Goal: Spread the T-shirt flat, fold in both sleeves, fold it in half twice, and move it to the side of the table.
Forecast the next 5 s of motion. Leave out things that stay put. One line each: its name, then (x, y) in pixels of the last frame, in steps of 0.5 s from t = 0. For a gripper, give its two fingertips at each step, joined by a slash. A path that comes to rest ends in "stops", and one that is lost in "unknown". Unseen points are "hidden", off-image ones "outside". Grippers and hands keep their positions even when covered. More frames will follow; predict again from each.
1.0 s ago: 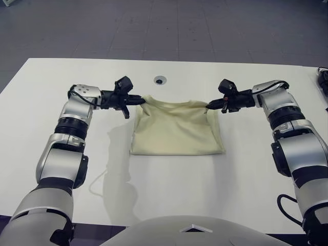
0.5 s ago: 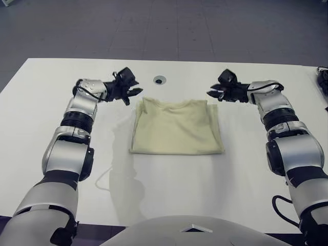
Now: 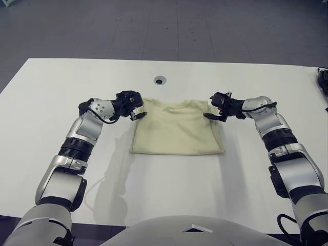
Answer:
pale yellow T-shirt: (177, 128) (177, 128) (181, 132) (173, 132) (171, 131) (171, 131) (171, 132) (170, 135) (170, 137) (169, 139) (174, 148)
left gripper: (140, 101)/(147, 112) (143, 88)/(149, 118) (148, 97)/(143, 123) (158, 68)/(153, 96) (158, 90)/(155, 117) (155, 126)/(153, 151) (154, 156)/(153, 178) (155, 167)/(155, 176) (156, 174)/(156, 177) (155, 175)/(155, 178) (154, 183)/(154, 186)
right gripper: (210, 98)/(203, 114) (200, 72)/(192, 97) (203, 105)/(209, 129) (178, 114)/(184, 141) (186, 117)/(189, 146) (203, 120)/(203, 150) (216, 125)/(214, 155) (209, 137)/(212, 166) (203, 146)/(210, 170) (202, 154)/(208, 166) (210, 172)/(213, 176)

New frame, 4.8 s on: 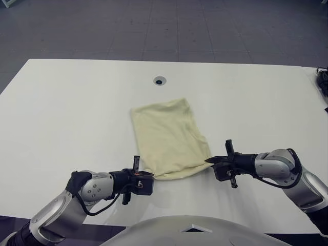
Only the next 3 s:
pale yellow T-shirt: (170, 139) (180, 160) (178, 157) (175, 149) (173, 145) (176, 138) (196, 126)
left gripper: (154, 174)/(154, 177) (153, 196)/(153, 200) (145, 169)/(146, 174) (145, 131)/(147, 135) (146, 113)/(149, 118) (131, 84)/(141, 98) (109, 48)/(135, 68)
right gripper: (204, 160)/(208, 165) (218, 190)/(221, 194) (216, 160)/(215, 167) (208, 130)/(205, 137) (199, 121)/(196, 129) (183, 98)/(179, 112) (201, 113)/(190, 130)

